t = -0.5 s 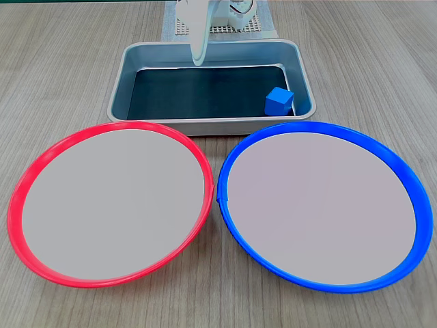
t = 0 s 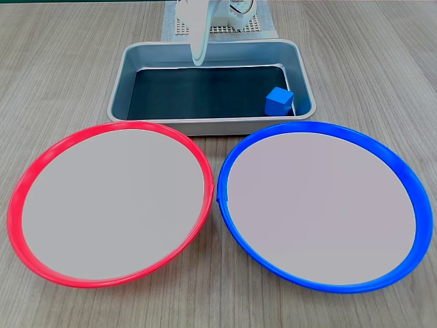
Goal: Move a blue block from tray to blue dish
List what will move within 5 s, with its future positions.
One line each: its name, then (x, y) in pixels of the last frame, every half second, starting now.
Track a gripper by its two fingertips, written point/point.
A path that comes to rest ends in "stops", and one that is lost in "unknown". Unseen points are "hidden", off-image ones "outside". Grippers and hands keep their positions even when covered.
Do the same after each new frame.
blue block: (279, 102) (279, 102) (279, 102) (279, 102) (279, 102) (280, 90) (303, 100) (310, 180) (304, 226) stops
white gripper: (197, 61)/(198, 65) (222, 57)/(221, 55) (246, 53)/(244, 44) (264, 64)/(262, 50) (270, 95)/(272, 81) (273, 95)/(274, 82) (295, 107)/(294, 94) (302, 145)/(299, 122) (247, 77)/(247, 70) (212, 36)/(214, 43) (211, 59)/(212, 64)

